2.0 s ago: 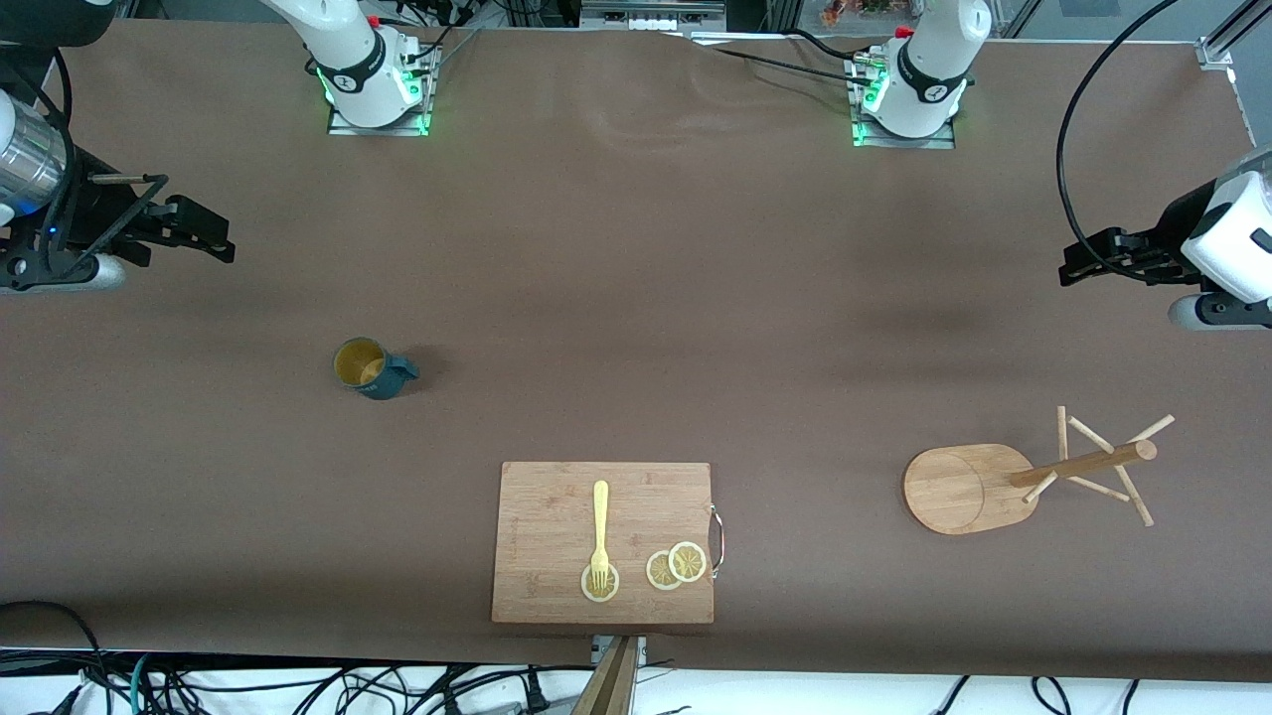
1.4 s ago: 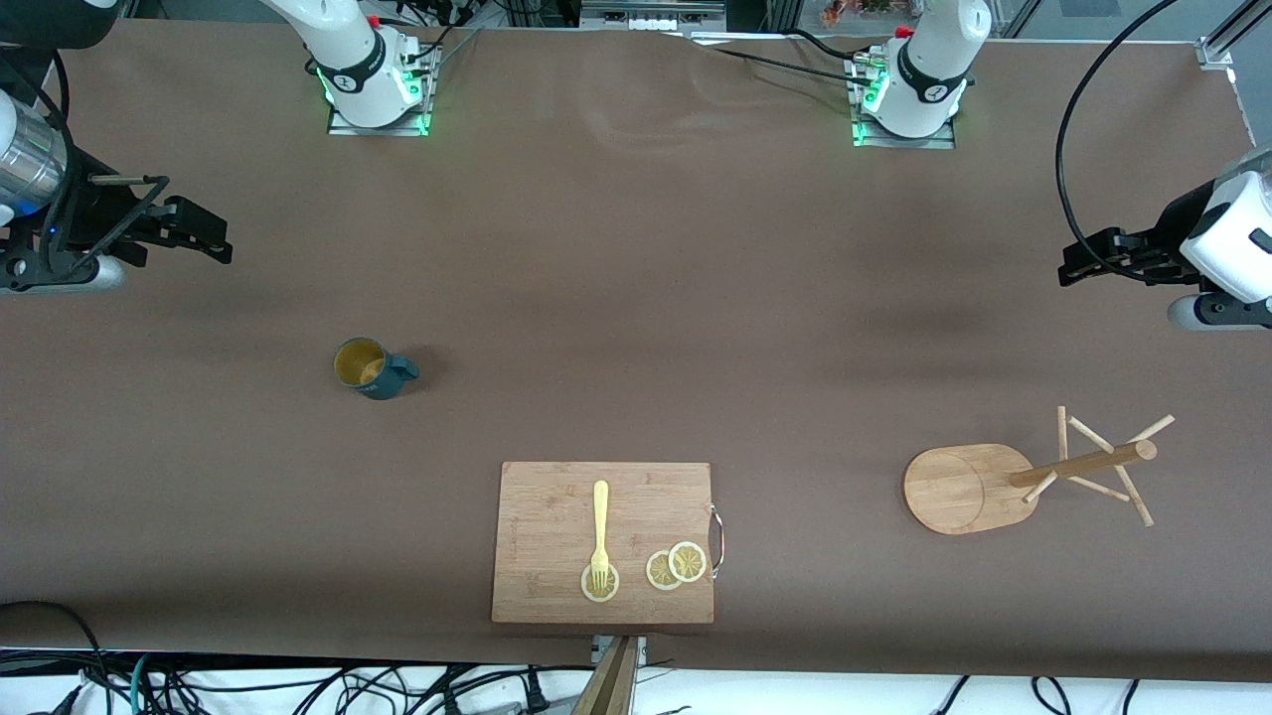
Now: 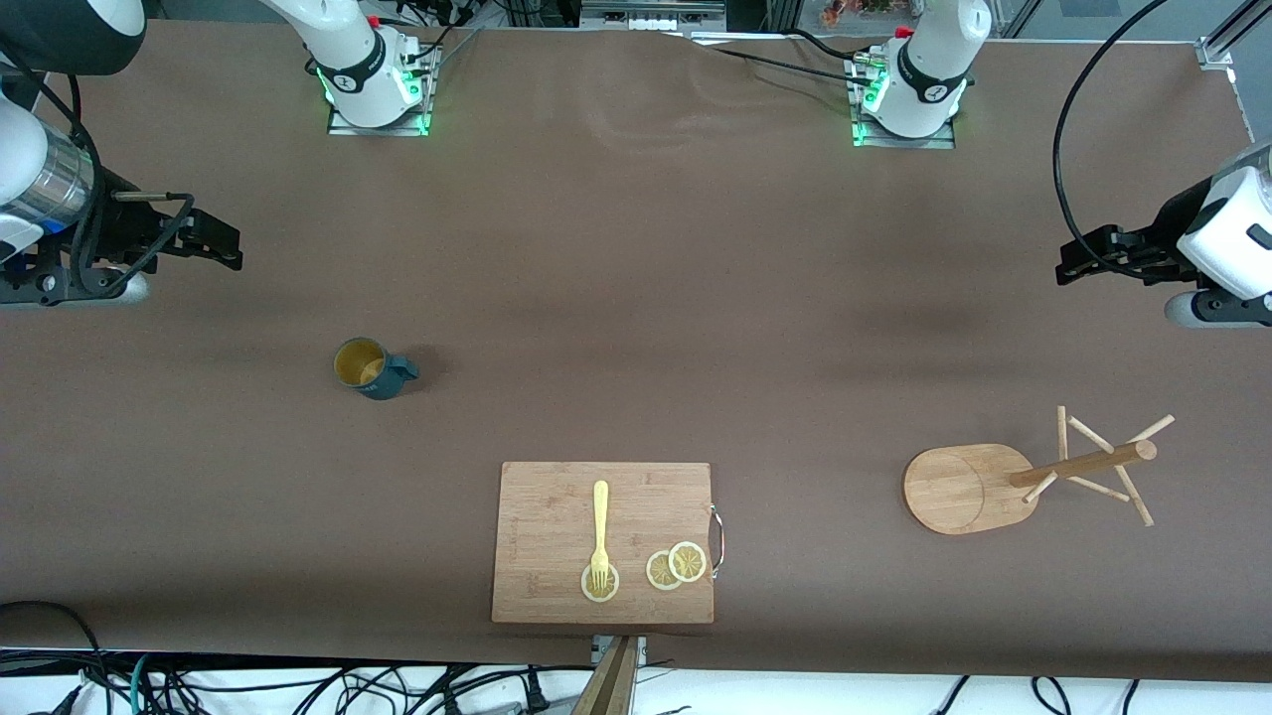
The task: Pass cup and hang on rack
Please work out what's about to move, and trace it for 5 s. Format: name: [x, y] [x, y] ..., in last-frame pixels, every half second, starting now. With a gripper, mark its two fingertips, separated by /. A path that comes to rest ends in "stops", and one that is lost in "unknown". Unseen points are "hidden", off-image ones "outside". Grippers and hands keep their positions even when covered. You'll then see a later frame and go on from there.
teal mug with yellow interior: [372, 369] [372, 369] [372, 369] [372, 369] [372, 369] [372, 369] [372, 369] [372, 369] [372, 367] [422, 354] [520, 333]
robot's right gripper: [158, 265]/[236, 262] [167, 270]/[243, 267] [226, 325]/[292, 324] [268, 355]/[327, 354] [289, 357]/[344, 352] [295, 364]/[347, 358] [310, 365]/[347, 360] [321, 365]/[344, 362] [329, 364]/[340, 362] [344, 363]/[347, 363] [436, 346]/[439, 346]

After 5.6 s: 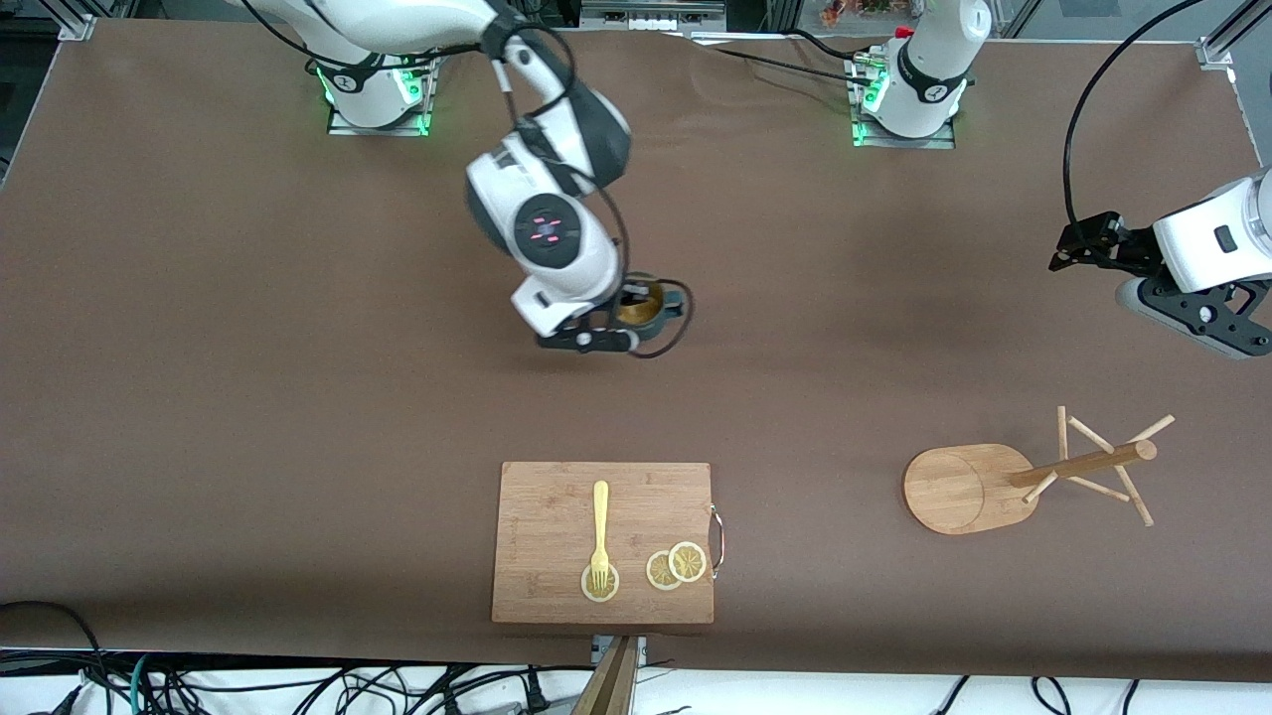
teal mug with yellow interior: [644, 306] [705, 291] [722, 293] stops
robot's left gripper: [1055, 264]/[1122, 298] [1037, 262]/[1089, 313] [975, 279]/[998, 341] [925, 281]/[929, 342] [877, 281]/[876, 338] [825, 270]/[822, 323] [789, 263]/[790, 313] [768, 265]/[771, 313] [754, 261]/[759, 309] stops
robot's right gripper: [611, 300]/[614, 301] [675, 281]/[678, 281] [692, 284]/[695, 284] [694, 285]/[698, 285] [673, 283]/[712, 288] [592, 305]/[656, 313] [439, 327]/[506, 345] [278, 294]/[351, 303] [175, 241]/[250, 244] [182, 240]/[257, 243] [164, 244]/[241, 246]

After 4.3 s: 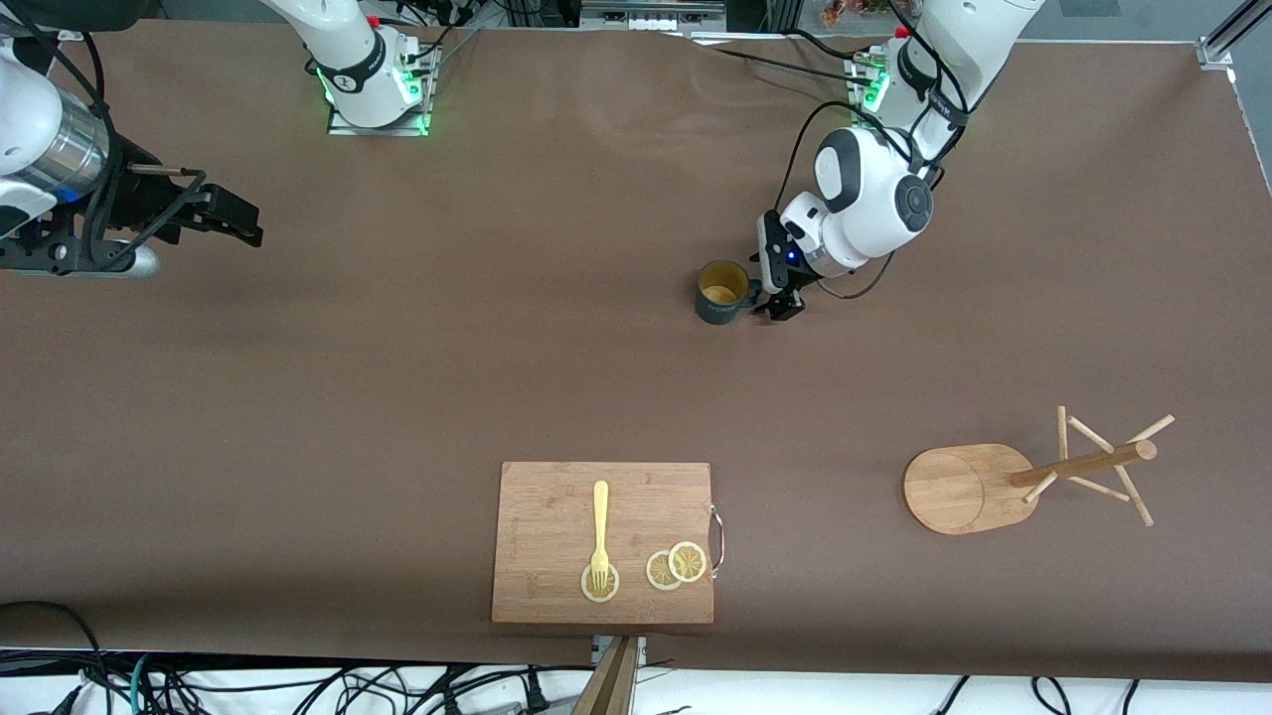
teal mug with yellow interior: [723, 294] [723, 294] [723, 294] [723, 294] [720, 292] [732, 309] [810, 315] [889, 321] [940, 333] [988, 346] [1006, 352]
robot's left gripper: [751, 262]/[757, 309] [747, 260]/[752, 307] [745, 260]/[752, 306] [740, 271]/[745, 304] [739, 286]/[740, 297] [745, 301]/[748, 312] [794, 300]/[798, 312] [880, 271]/[884, 280] [969, 283]/[971, 288] [982, 295]/[980, 298] [990, 302]/[985, 304]
robot's right gripper: [180, 236]/[256, 239] [178, 243]/[253, 246] [152, 249]/[231, 246] stops

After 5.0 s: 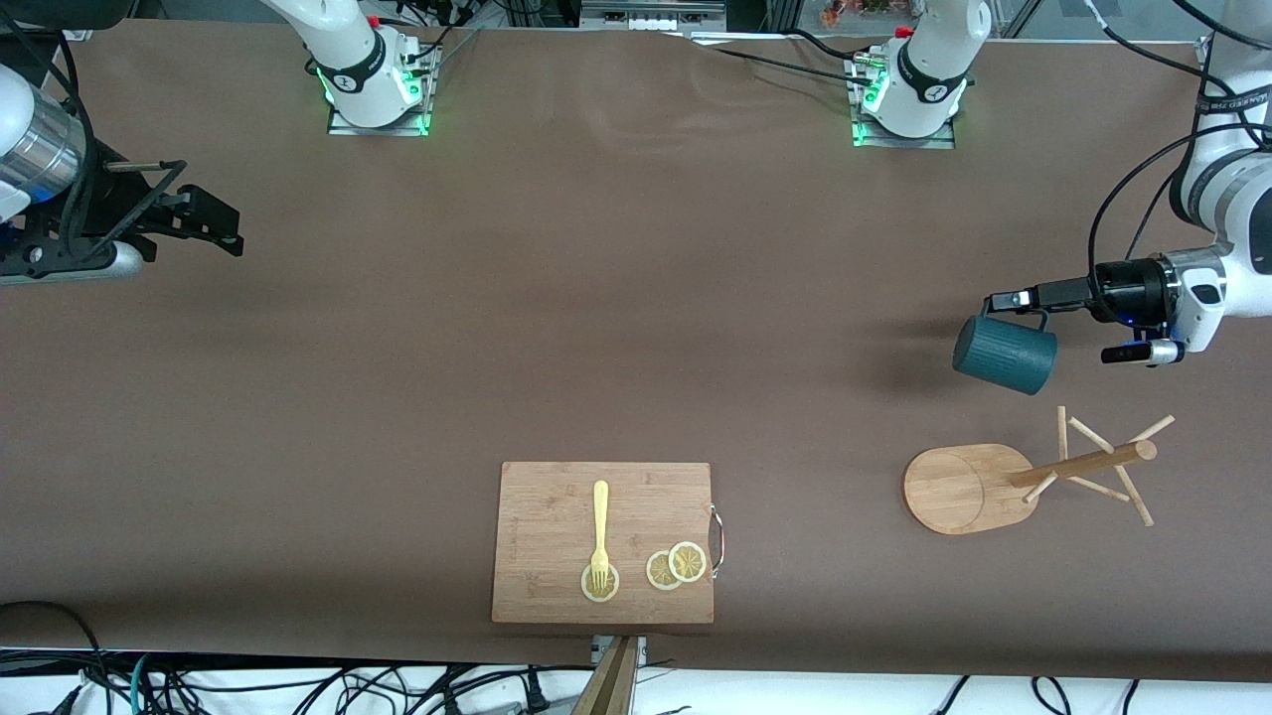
teal mug with yellow interior: [1006, 352] [1030, 374] [1037, 394] [1028, 399] [1054, 409] [1064, 415] [1070, 420] stops
robot's left gripper: [990, 302]/[985, 304] [1014, 323]/[1008, 325] [1021, 343]/[1014, 346] [1012, 347]/[1005, 350] [1038, 359]/[1031, 362] [1048, 365]/[1040, 367] [1052, 369]/[1043, 371] [1056, 371]/[1048, 373] [1063, 371]/[1054, 373] [1060, 378]/[1038, 383] [1081, 376]/[1042, 386]

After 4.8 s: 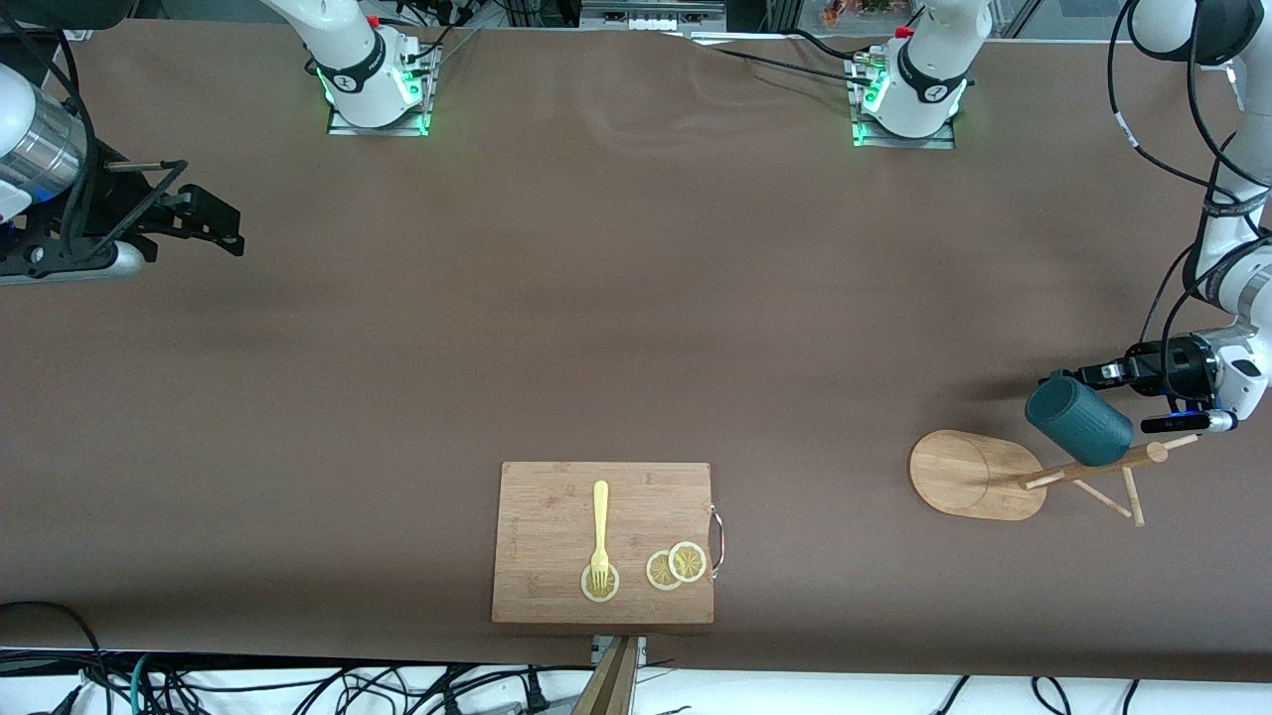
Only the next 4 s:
robot's left gripper: [1077, 376]/[1039, 385] [1087, 369]/[1049, 380] [1100, 319]/[1067, 334] [1156, 271]/[1137, 292] [1145, 269]/[1167, 296] [1079, 289]/[1139, 315] [1095, 294]/[1183, 315] [1075, 263]/[1161, 272] [1075, 259]/[1159, 267]

